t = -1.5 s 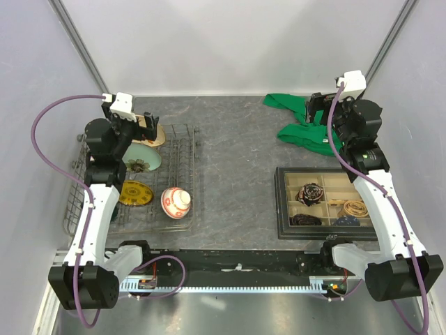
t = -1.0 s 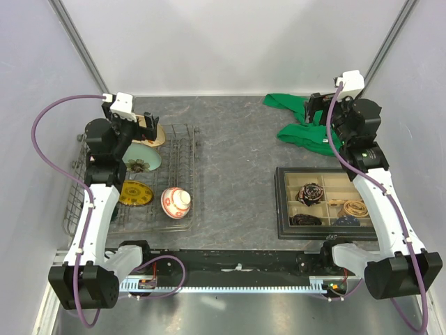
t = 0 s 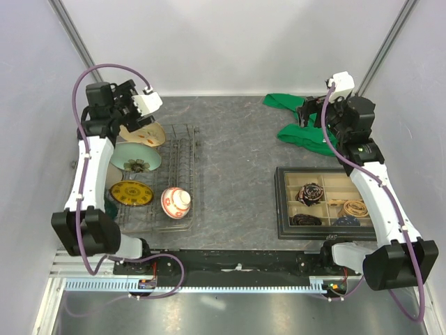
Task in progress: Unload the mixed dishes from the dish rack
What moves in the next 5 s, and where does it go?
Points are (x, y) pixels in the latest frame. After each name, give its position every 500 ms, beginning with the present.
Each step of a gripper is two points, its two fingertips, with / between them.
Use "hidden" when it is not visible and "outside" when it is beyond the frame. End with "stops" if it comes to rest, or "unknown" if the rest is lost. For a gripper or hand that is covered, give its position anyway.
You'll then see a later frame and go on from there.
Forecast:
beige plate with bird pattern: (141, 133) (141, 133) (141, 133) (141, 133) (141, 133) (141, 133) (141, 133) (141, 133) (141, 130) (142, 125) (152, 113)
robot's left gripper: (129, 93)/(142, 115) (133, 96)/(138, 119) (136, 103)/(138, 125) (139, 105)/(139, 123) (140, 110)/(139, 123) (139, 117)/(139, 121) (139, 118)/(138, 122) (138, 117)/(138, 121) (137, 115)/(137, 118) (137, 111)/(137, 114) (136, 103)/(137, 106)
robot's right gripper: (297, 107)/(322, 101) (296, 109)/(320, 102) (294, 111)/(318, 104) (293, 116)/(316, 109) (292, 118)/(314, 111) (291, 120)/(313, 113) stops

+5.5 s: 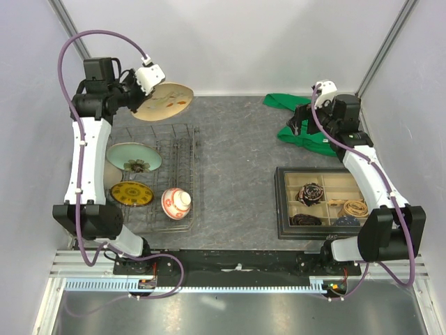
beige plate with bird pattern: (162, 101) (201, 131) (221, 135) (230, 144) (231, 146) (233, 152) (238, 144) (244, 131) (243, 123) stops
robot's left gripper: (148, 91)/(151, 95) (187, 122)/(189, 124) (206, 126)/(208, 128) (216, 133)/(217, 136) (218, 137)/(219, 140) (216, 125)/(223, 139) (209, 115)/(219, 135) (203, 123)/(215, 141) (202, 128)/(214, 146) stops
robot's right gripper: (288, 122)/(308, 116) (273, 127)/(286, 116) (253, 141)/(260, 127) (246, 150)/(252, 136) (248, 145)/(249, 144) (249, 149)/(249, 149) (254, 142)/(255, 141) (258, 134)/(259, 134) (256, 129)/(257, 129) stops

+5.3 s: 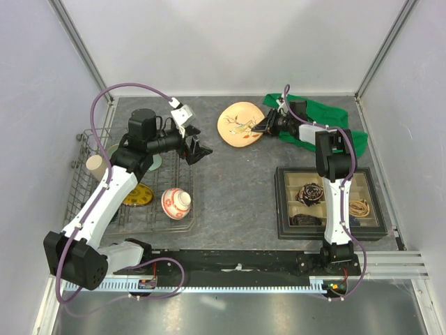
robot's left gripper: (201, 132)/(212, 149) (200, 133)/(211, 150) (194, 133)/(206, 152) (180, 132)/(193, 151) (162, 126)/(173, 149) (150, 130)/(154, 152) (141, 132)/(141, 154) (140, 135)/(138, 153) (139, 143)/(138, 150) stops
robot's right gripper: (253, 130)/(254, 132) (252, 131)/(256, 134) (253, 132)/(260, 134) (256, 134)/(264, 136) (258, 134)/(268, 135) (259, 136)/(269, 136) (258, 137)/(268, 137) (258, 138)/(268, 139) stops

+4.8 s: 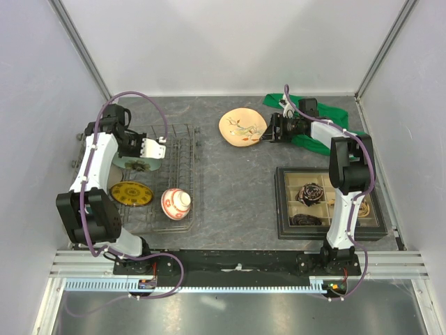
mint green flower plate: (136, 159) (138, 150) (147, 140) (165, 137) (185, 141) (201, 148) (210, 151) (218, 152) (239, 126) (246, 114) (245, 116)
robot's left gripper: (137, 149)/(137, 152) (139, 141)/(139, 144) (141, 123)/(142, 127) (158, 125)/(159, 128) (178, 128)/(179, 131) (192, 134)/(193, 137) (196, 137)/(196, 140) (190, 120)/(195, 135) (186, 126)/(193, 144) (186, 129)/(194, 148) (186, 130)/(194, 149)
robot's right gripper: (261, 140)/(270, 141) (260, 140)/(270, 141) (261, 142)/(272, 142) (242, 139)/(253, 129) (224, 148)/(233, 132) (214, 152)/(221, 137) (216, 147)/(217, 145) (228, 150)/(229, 148) (254, 122)/(256, 121) stops

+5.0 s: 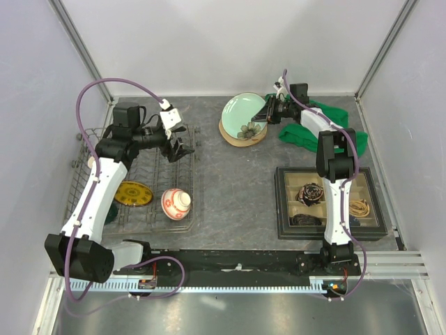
mint green flower plate: (245, 117) (245, 117) (246, 119) (246, 120) (247, 121) (247, 123) (245, 125) stops
robot's left gripper: (187, 130)/(194, 149) (187, 133)/(195, 152) (187, 135)/(195, 154) (187, 136)/(195, 155) (186, 135)/(194, 154) (186, 135)/(194, 155) (183, 135)/(192, 154) (171, 133)/(180, 153) (148, 148)/(152, 171) (143, 170)/(140, 192) (141, 175)/(137, 195)
robot's right gripper: (253, 120)/(255, 121) (254, 123)/(255, 124) (253, 125)/(255, 125) (251, 123)/(256, 125) (254, 125)/(262, 127) (259, 125)/(267, 126) (260, 126)/(269, 126) (260, 130)/(270, 128) (262, 130)/(276, 126) stops

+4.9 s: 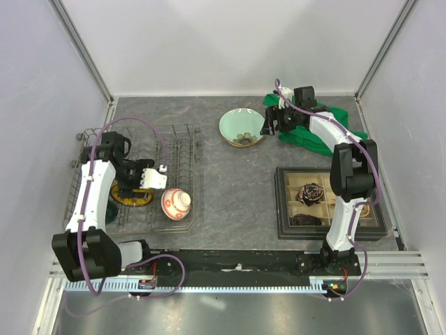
yellow patterned plate: (132, 193) (132, 193) (132, 193) (132, 189) (139, 176) (160, 156) (178, 147) (191, 154) (200, 153) (213, 138) (237, 122)
robot's left gripper: (141, 175)/(138, 195) (141, 177)/(138, 190) (139, 184)/(138, 186) (137, 182)/(137, 183) (142, 166)/(142, 168) (158, 145)/(159, 146) (172, 135)/(173, 136) (188, 144)/(189, 145) (189, 144)/(192, 152) (180, 132)/(189, 153) (180, 137)/(189, 157)
robot's right gripper: (261, 133)/(275, 129) (262, 133)/(276, 130) (263, 135)/(276, 132) (264, 135)/(277, 132) (263, 135)/(276, 132) (250, 126)/(262, 118) (213, 148)/(221, 132) (201, 161)/(205, 149) (203, 157)/(204, 156) (224, 132)/(225, 131) (247, 120)/(248, 120)

